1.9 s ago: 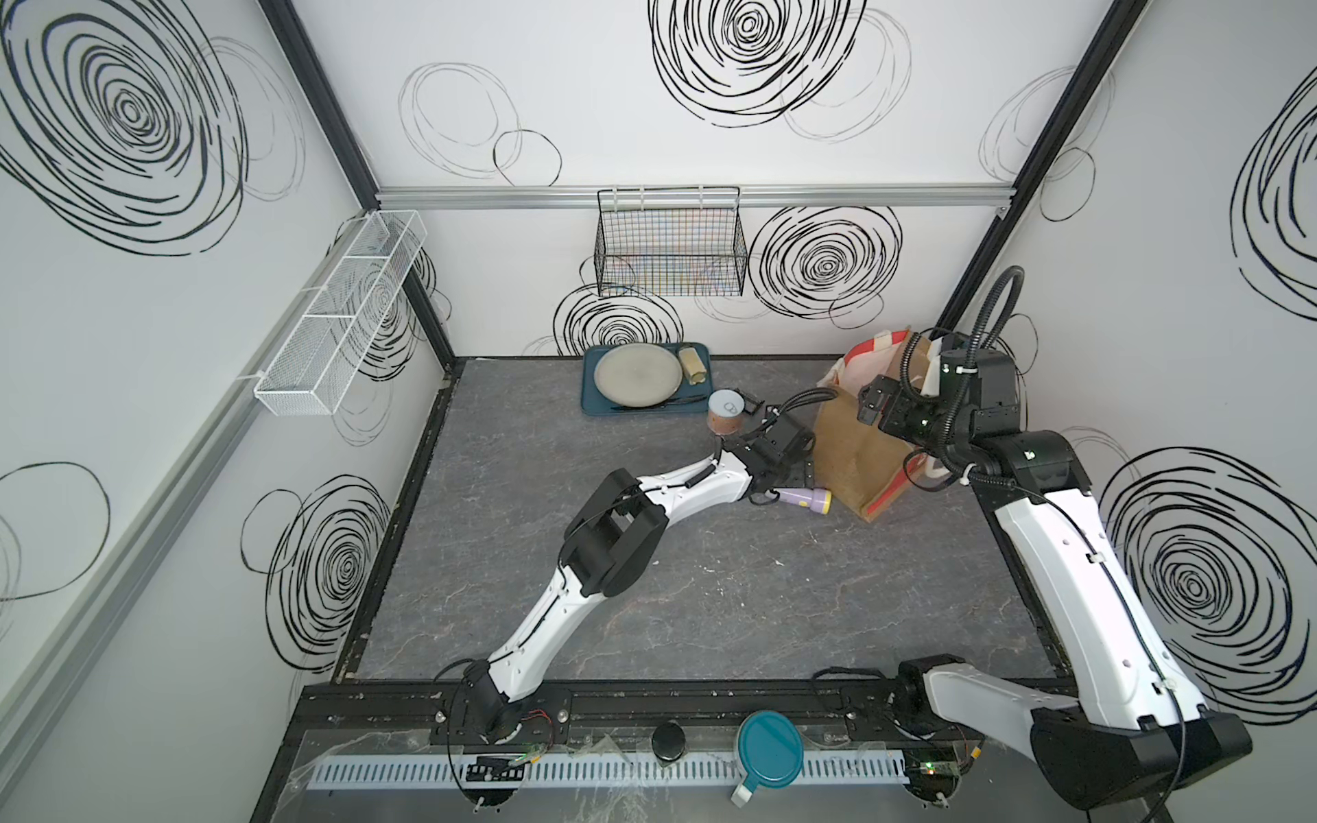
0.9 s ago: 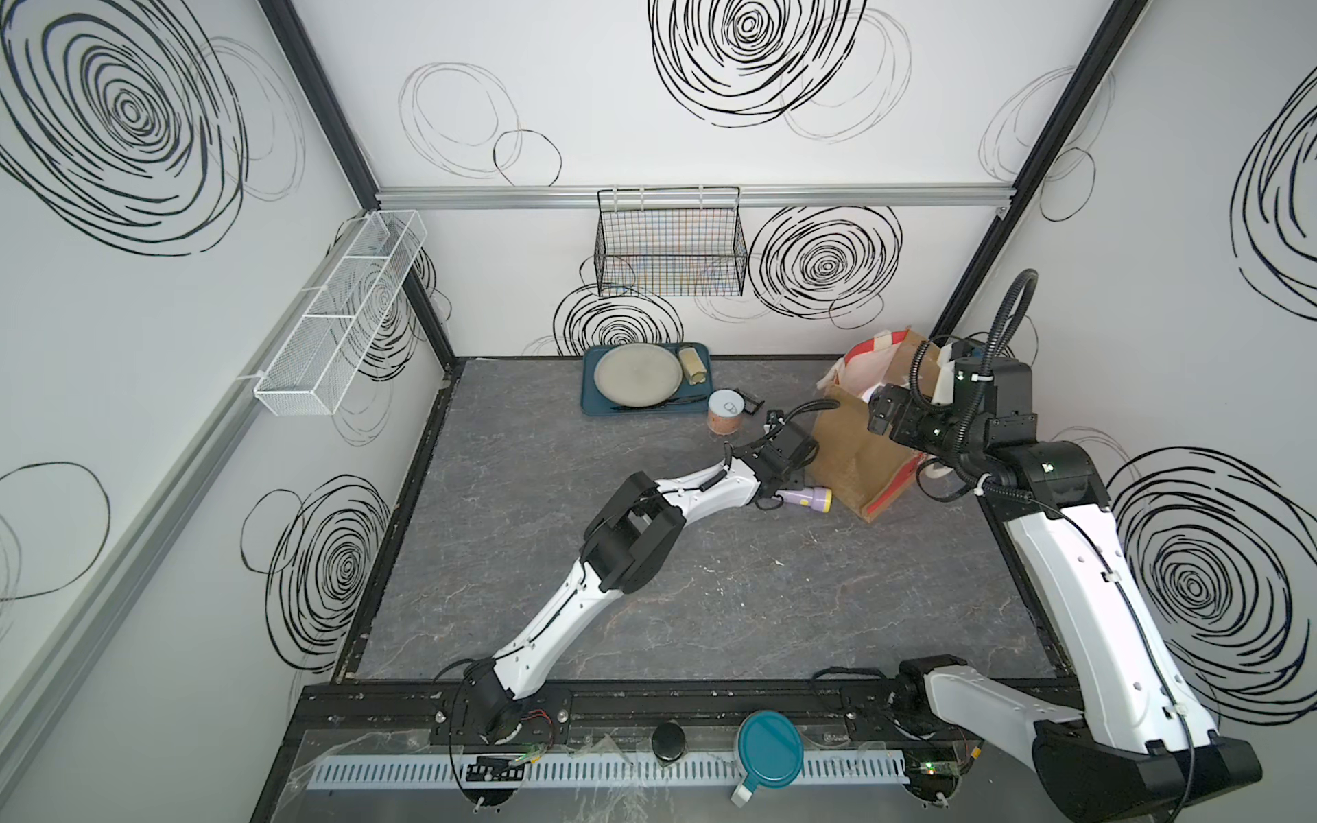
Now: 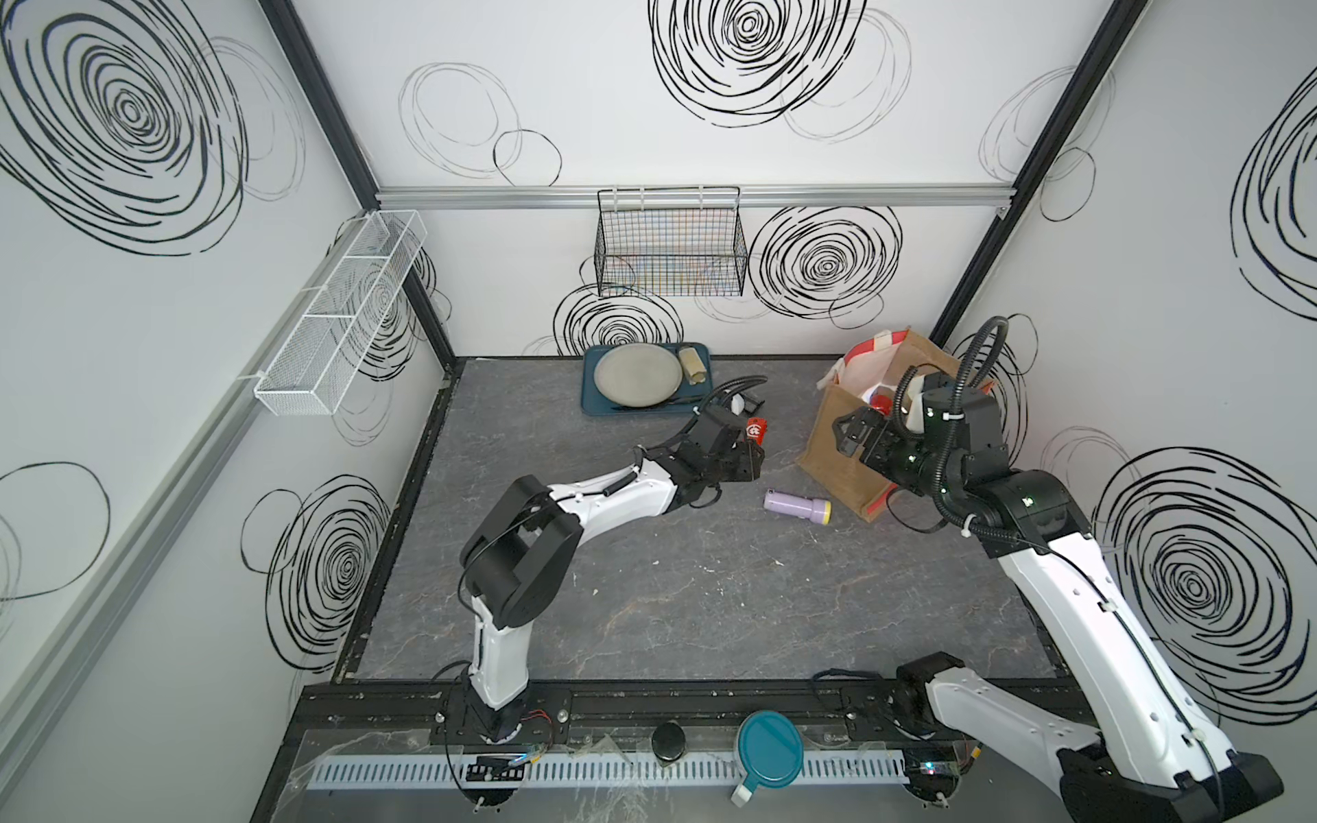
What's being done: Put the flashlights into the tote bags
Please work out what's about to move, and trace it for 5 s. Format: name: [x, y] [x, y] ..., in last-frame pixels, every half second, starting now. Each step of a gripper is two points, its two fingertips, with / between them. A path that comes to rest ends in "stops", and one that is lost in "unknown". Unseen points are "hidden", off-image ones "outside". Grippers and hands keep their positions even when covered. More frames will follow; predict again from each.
red flashlight: [753, 440] [755, 424] [751, 432] [752, 431] [754, 429] [775, 420] [849, 395] [919, 386] [913, 404] [908, 412] [910, 414]
robot's left gripper: [739, 455]/[763, 454] [741, 440]/[763, 442] [738, 448]/[760, 450] [739, 449]/[761, 451] [741, 451]/[763, 454] [735, 448]/[770, 454] [734, 457]/[777, 469] [739, 470]/[783, 485] [745, 471]/[790, 487] stops
robot's right gripper: [835, 423]/[884, 451] [795, 412]/[827, 447] [752, 406]/[777, 433] [741, 412]/[759, 433] [743, 412]/[752, 422] [767, 399]/[777, 408] [855, 363]/[866, 374] [931, 355]/[942, 368] [915, 374]/[927, 385] [904, 386]/[917, 395] [908, 386]/[922, 396]

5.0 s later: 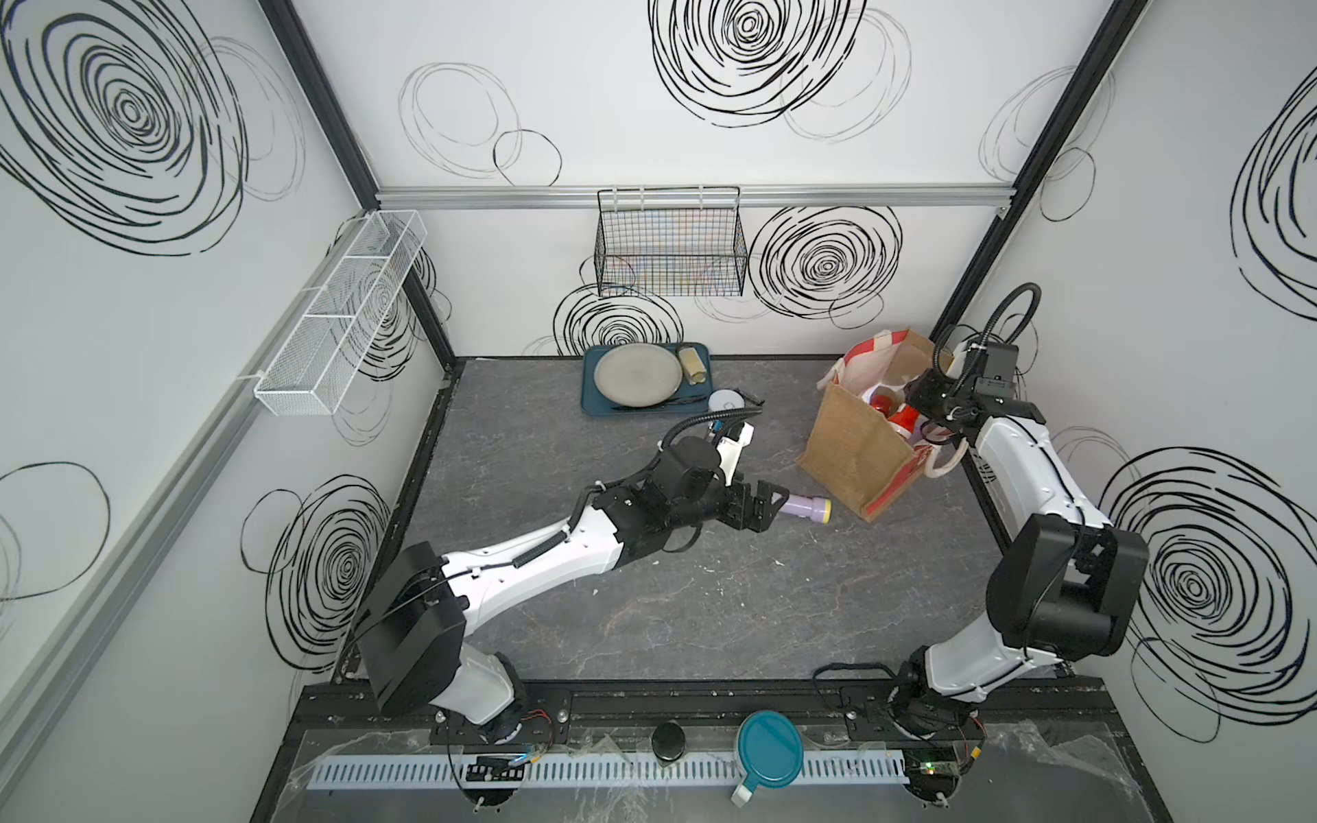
purple flashlight: [796, 506] [796, 506] [796, 506] [796, 506] [796, 506] [796, 506] [797, 506] [801, 508] [805, 514] [793, 525] [756, 473]
robot's left gripper: [743, 478]/[788, 495] [743, 477]/[787, 495] [741, 479]/[786, 501] [747, 489]/[789, 518] [761, 487]/[799, 520] [775, 490]/[807, 526] [782, 485]/[810, 525] [779, 503]/[799, 534] [789, 520]/[801, 539] [775, 534]/[787, 548] [744, 489]/[760, 494]
robot's right gripper: [908, 386]/[922, 396] [909, 385]/[923, 394] [909, 363]/[943, 384] [890, 343]/[937, 365] [871, 364]/[927, 385] [853, 409]/[911, 427] [856, 423]/[918, 441] [856, 423]/[918, 441] [862, 434]/[924, 455] [871, 453]/[930, 481] [806, 453]/[854, 473]

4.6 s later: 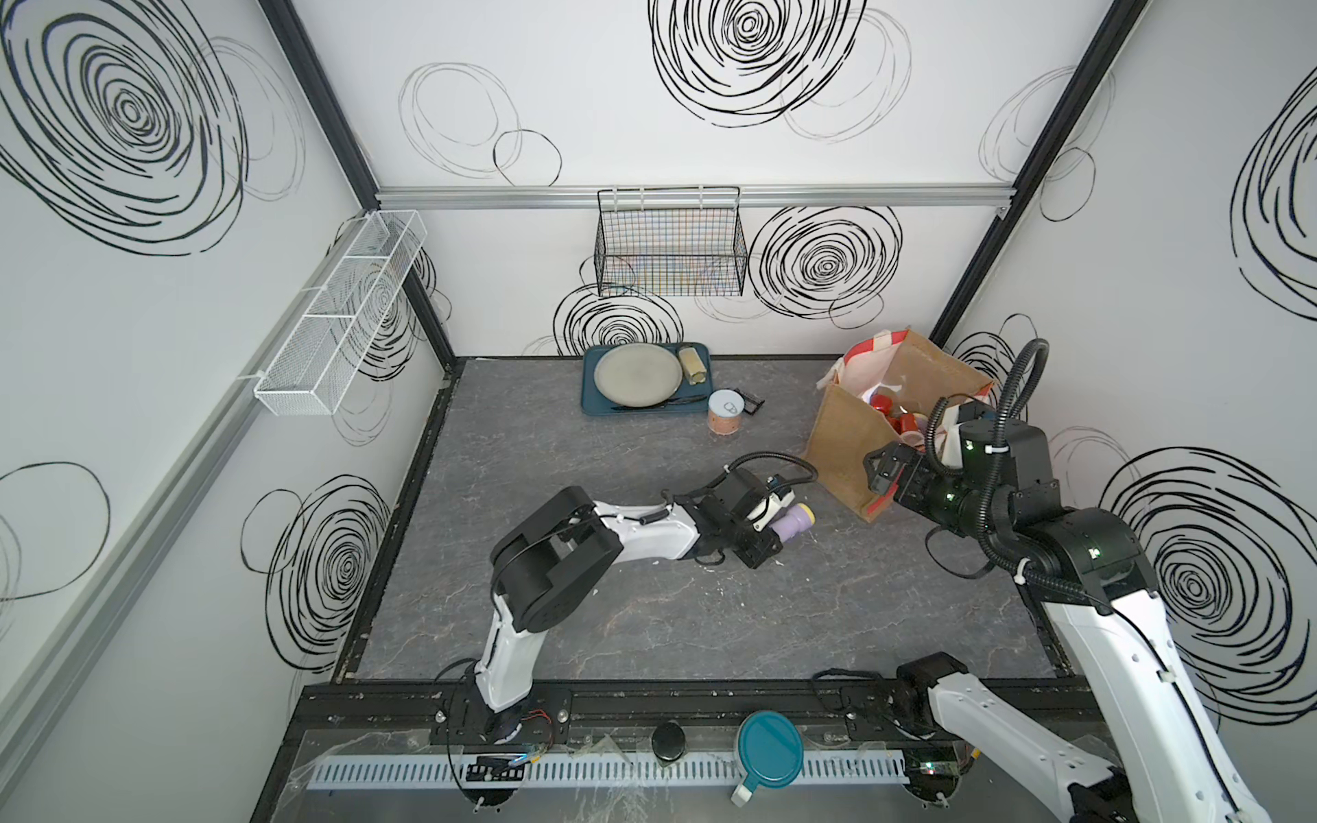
purple flashlight: [786, 529] [745, 453] [728, 442] [727, 441] [726, 439] [726, 437] [726, 436] [751, 422] [835, 392] [907, 379] [911, 389]
robot's left gripper: [767, 536]/[780, 549] [734, 475]/[749, 479] [724, 464]/[737, 465] [722, 459]/[735, 460] [725, 460]/[737, 461] [724, 458]/[736, 458] [723, 455]/[735, 456] [709, 456]/[744, 460] [706, 460]/[749, 472] [734, 481]/[779, 504] [736, 483]/[782, 507]
robot's right gripper: [866, 458]/[922, 486] [778, 443]/[823, 462] [736, 411]/[770, 432] [723, 412]/[753, 430] [718, 407]/[741, 422] [719, 408]/[735, 420] [721, 406]/[733, 416] [745, 394]/[759, 404] [847, 356]/[862, 370] [934, 344]/[947, 363] [923, 360]/[938, 378]

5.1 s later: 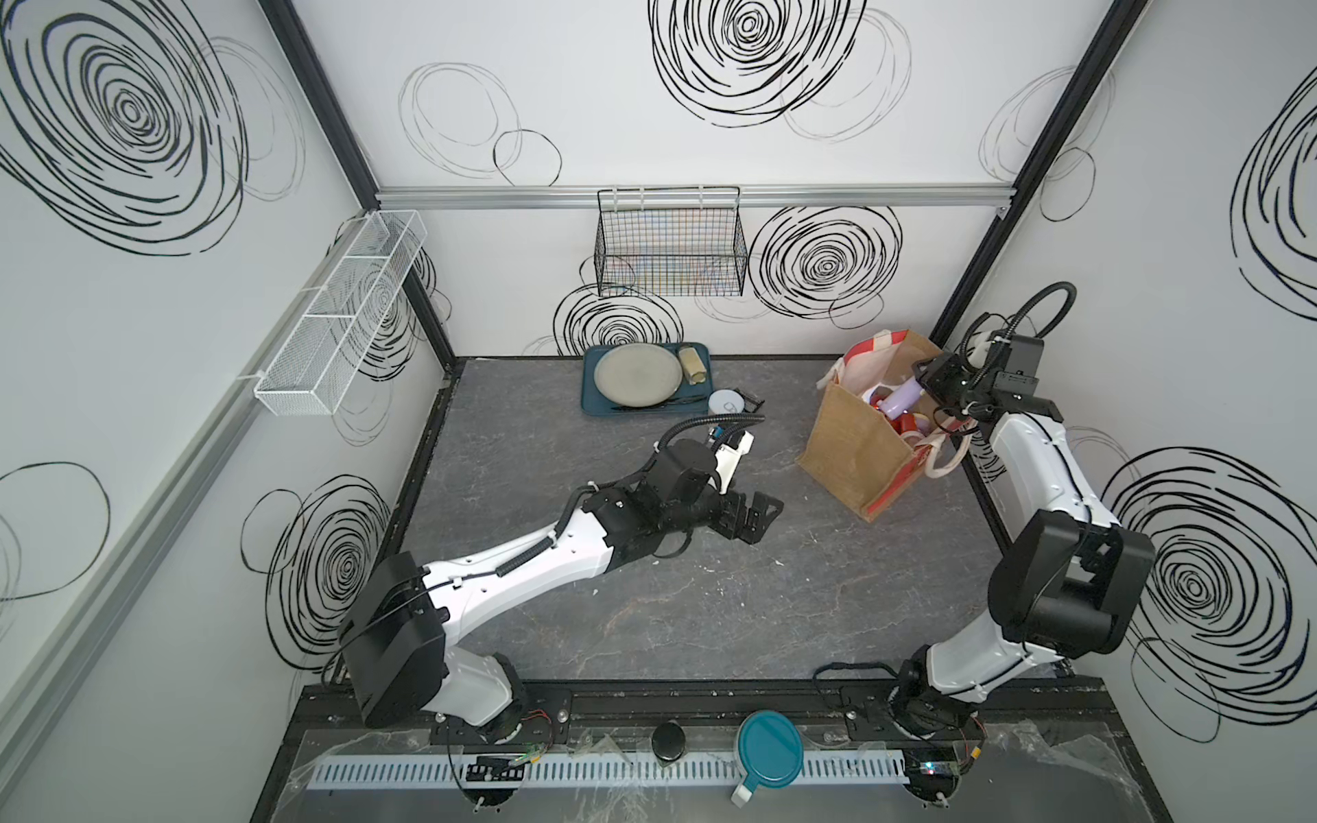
red flashlight: [910, 426] [910, 426] [910, 426] [910, 426] [910, 426] [910, 426] [910, 426] [907, 427] [902, 428] [859, 440] [814, 455]
purple flashlight: [908, 393] [895, 397] [886, 402] [881, 407] [881, 409] [881, 409] [881, 409] [877, 414] [869, 423] [830, 441] [788, 461]
brown tote bag with red trim: [889, 422] [889, 422] [889, 422] [889, 422] [889, 422] [889, 422] [889, 422] [886, 424] [879, 428] [841, 444] [800, 460]
robot's left gripper: [735, 484]/[781, 508] [733, 483]/[780, 507] [732, 482]/[779, 506] [730, 480]/[777, 503] [741, 440]/[793, 456] [792, 406]/[837, 408] [821, 395]/[854, 392] [838, 393]/[842, 393] [818, 412]/[820, 412] [772, 466]/[774, 466] [725, 503]/[727, 503]
robot's right gripper: [916, 365]/[931, 381] [891, 377]/[907, 392] [885, 383]/[902, 398] [890, 348]/[924, 372] [924, 363]/[966, 393] [948, 402]/[984, 440] [941, 422]/[971, 458] [946, 431]/[961, 451] [924, 429]/[930, 435] [854, 431]/[857, 433] [798, 450]/[803, 453]

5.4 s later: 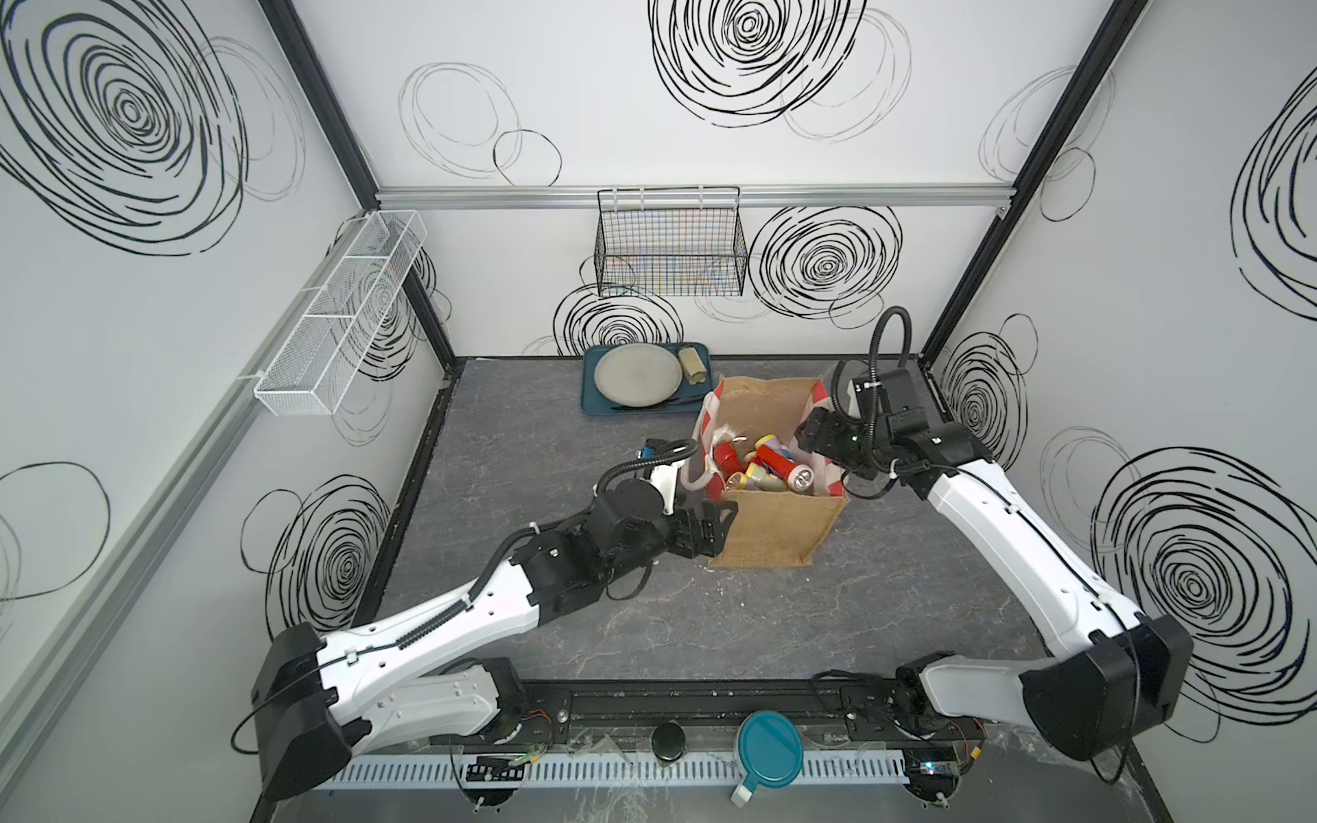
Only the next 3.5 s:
robot's left gripper: [685, 497]/[735, 506] [566, 500]/[619, 492] [498, 516]/[553, 499] [482, 505]/[539, 492] [487, 512]/[542, 501] [492, 479]/[546, 469] stops
robot's right gripper: [796, 432]/[837, 451] [856, 443]/[914, 458] [877, 489]/[936, 501] [863, 511]/[920, 517] [858, 514]/[914, 518] [859, 484]/[912, 490] [850, 470]/[900, 476] [851, 470]/[901, 476]

